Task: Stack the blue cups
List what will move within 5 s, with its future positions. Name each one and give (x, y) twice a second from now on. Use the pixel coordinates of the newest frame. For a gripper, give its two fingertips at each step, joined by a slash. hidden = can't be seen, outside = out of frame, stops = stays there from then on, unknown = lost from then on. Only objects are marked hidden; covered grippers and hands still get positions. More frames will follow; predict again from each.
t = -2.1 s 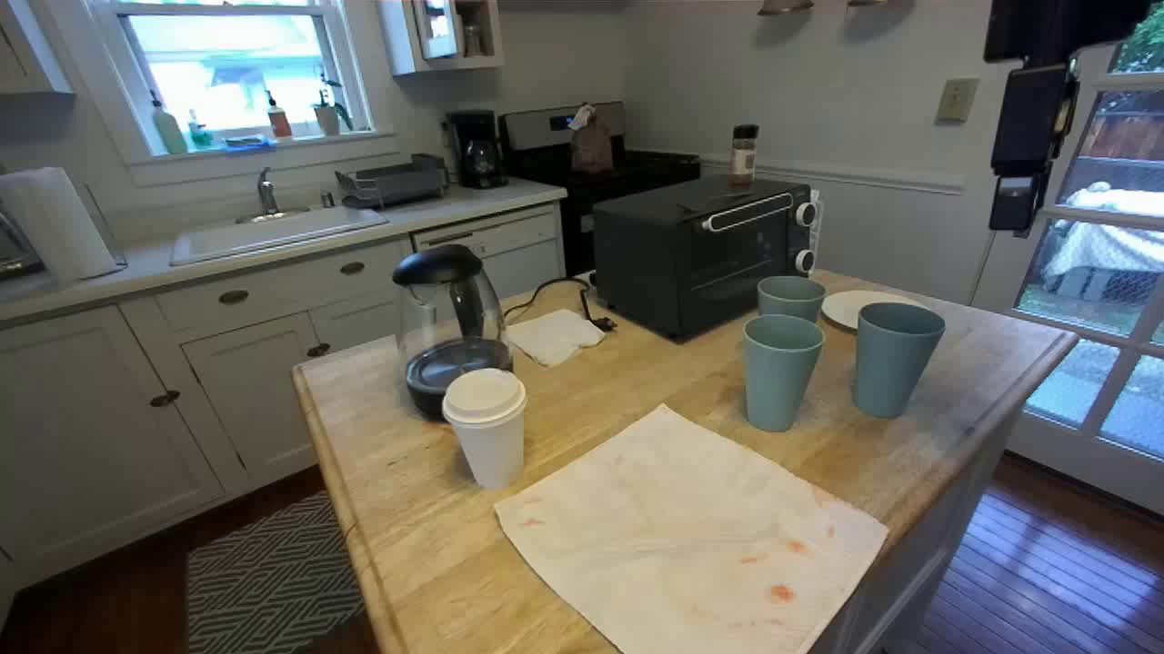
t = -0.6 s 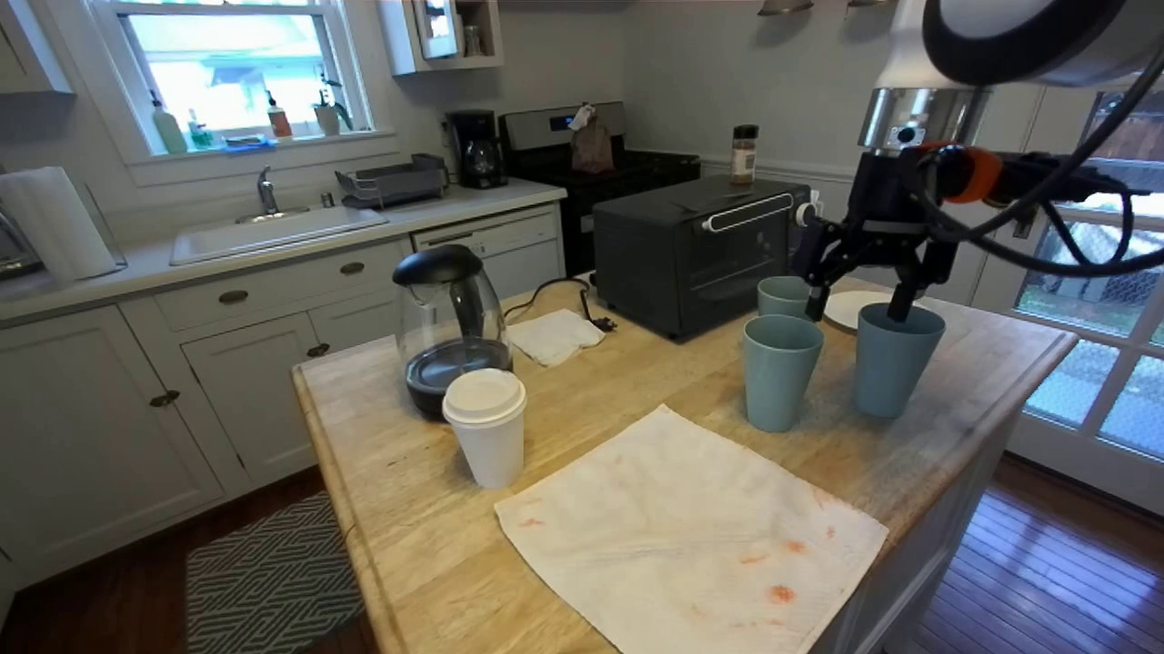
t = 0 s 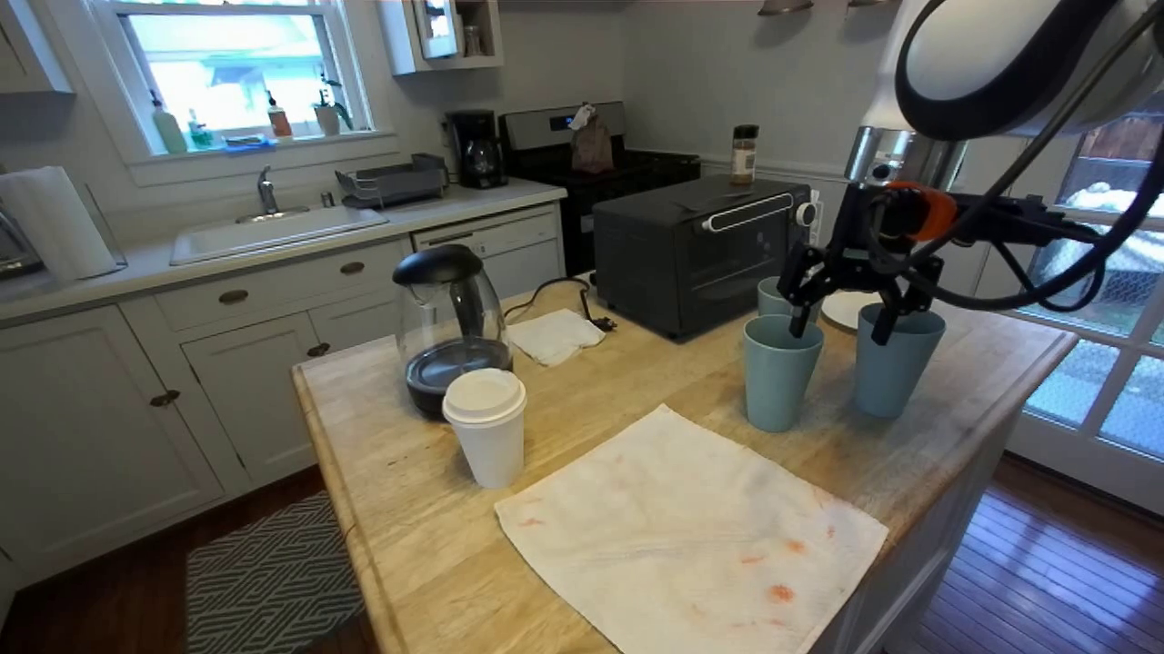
blue cup: (780, 371) (780, 371) (780, 373) (771, 352) (785, 303) (811, 246) (848, 239) (888, 245) (928, 251) (922, 277) (916, 303)
gripper: (874, 341)/(798, 335) (852, 358)/(804, 353) (827, 360)/(819, 359) (811, 342)/(808, 341) (814, 289)/(811, 288) (853, 224)/(850, 223) (925, 216)/(921, 215) (966, 220)/(962, 219) (982, 224)/(978, 223) (979, 250)/(975, 249) (974, 270)/(971, 270)

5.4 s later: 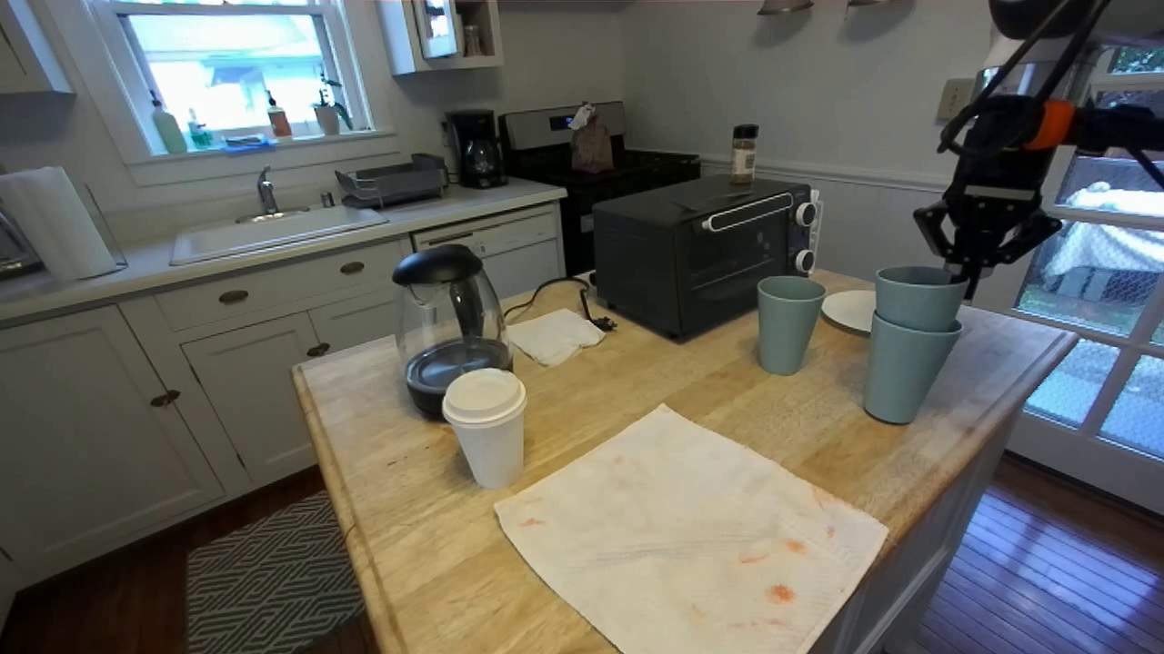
blue cup: (911, 323) (913, 348) (913, 352) (913, 352) (913, 349) (910, 325) (887, 274) (847, 199) (823, 198) (813, 218) (813, 236)
blue cup: (908, 365) (909, 367) (909, 367) (909, 367) (909, 364) (907, 340) (882, 289) (838, 213) (815, 210) (807, 230) (807, 248)
gripper: (964, 299)/(957, 298) (974, 306)/(927, 301) (986, 313)/(905, 307) (972, 340)/(911, 339) (948, 348)/(928, 348) (941, 331)/(936, 331) (938, 263)/(932, 262) (884, 192)/(879, 191) (859, 206)/(854, 204) (847, 224)/(843, 223) (850, 238)/(845, 237)

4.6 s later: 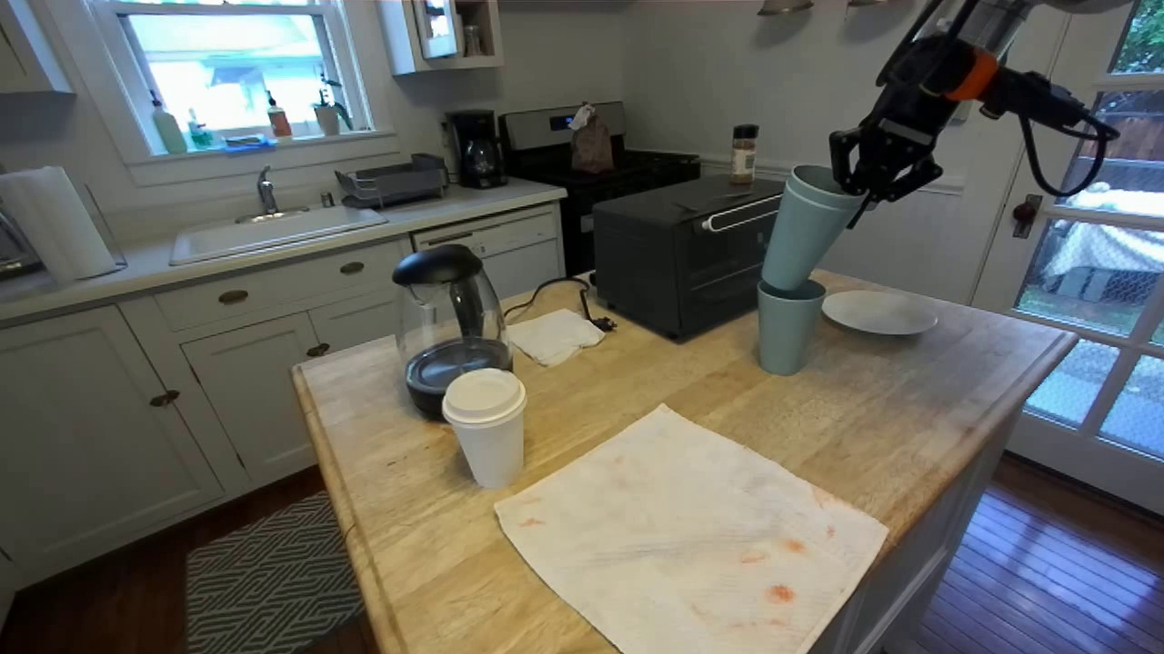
blue cup: (811, 222) (814, 241) (816, 264) (814, 285) (812, 305) (808, 311) stops
blue cup: (806, 234) (808, 253) (811, 275) (810, 294) (810, 313) (807, 318) stops
gripper: (847, 227)/(842, 226) (851, 243)/(846, 242) (855, 268)/(840, 265) (867, 264)/(816, 254) (875, 256)/(808, 242) (876, 251)/(811, 238) (888, 242)/(826, 231) (900, 239)/(846, 238) (862, 255)/(823, 261) (837, 265)/(809, 272) (835, 278)/(812, 285)

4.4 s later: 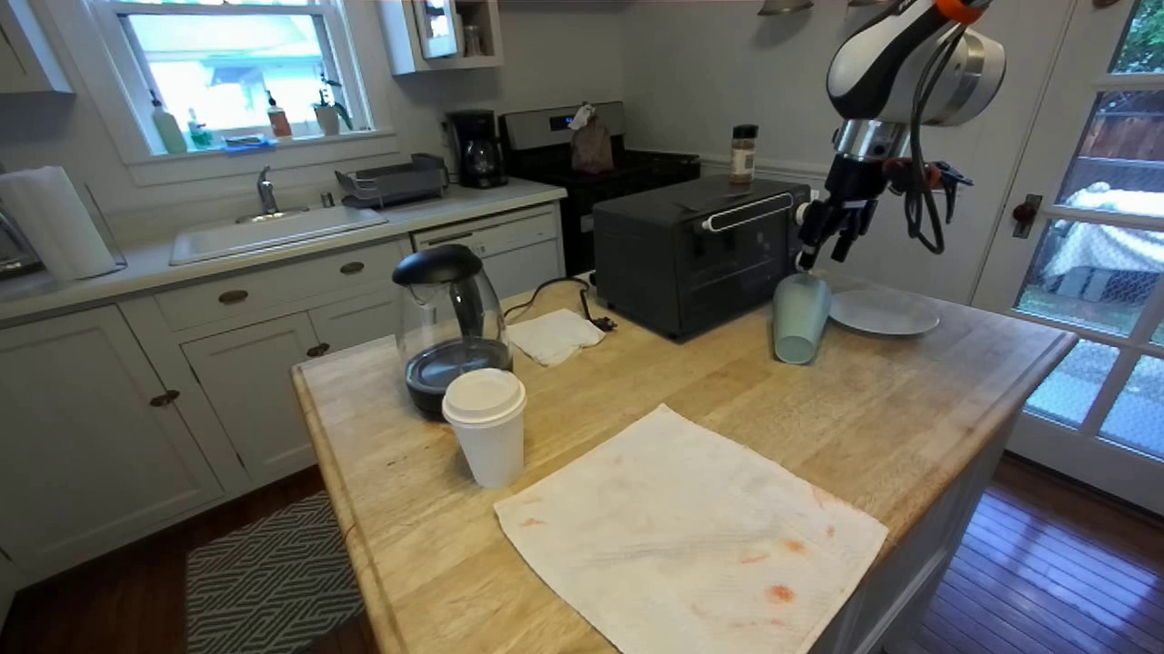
gripper: (839, 262)/(809, 269) (837, 276)/(813, 283) (825, 287)/(805, 294) (815, 290)/(800, 297) (815, 293)/(807, 295) (812, 288)/(806, 289) (798, 276)/(795, 276) (787, 268)/(785, 268) (783, 263)/(781, 264) (788, 264)/(786, 265) (795, 264)/(793, 265)

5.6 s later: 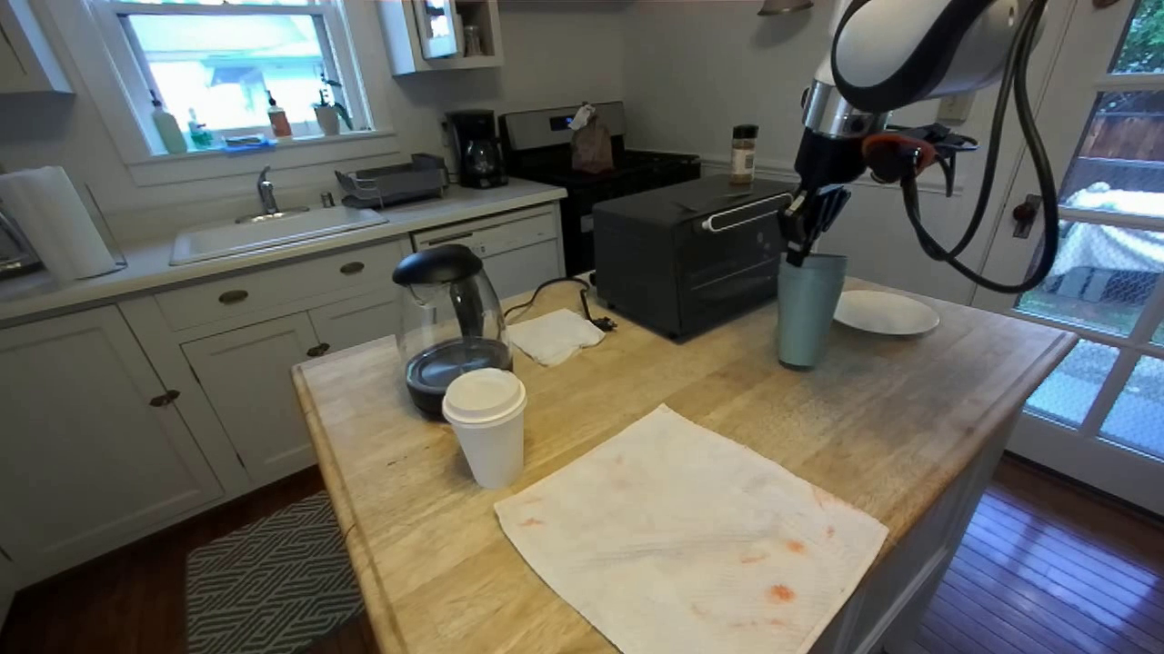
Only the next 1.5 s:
gripper: (798, 262)/(795, 264) (812, 259)/(794, 270) (824, 247)/(787, 268) (833, 207)/(791, 221)

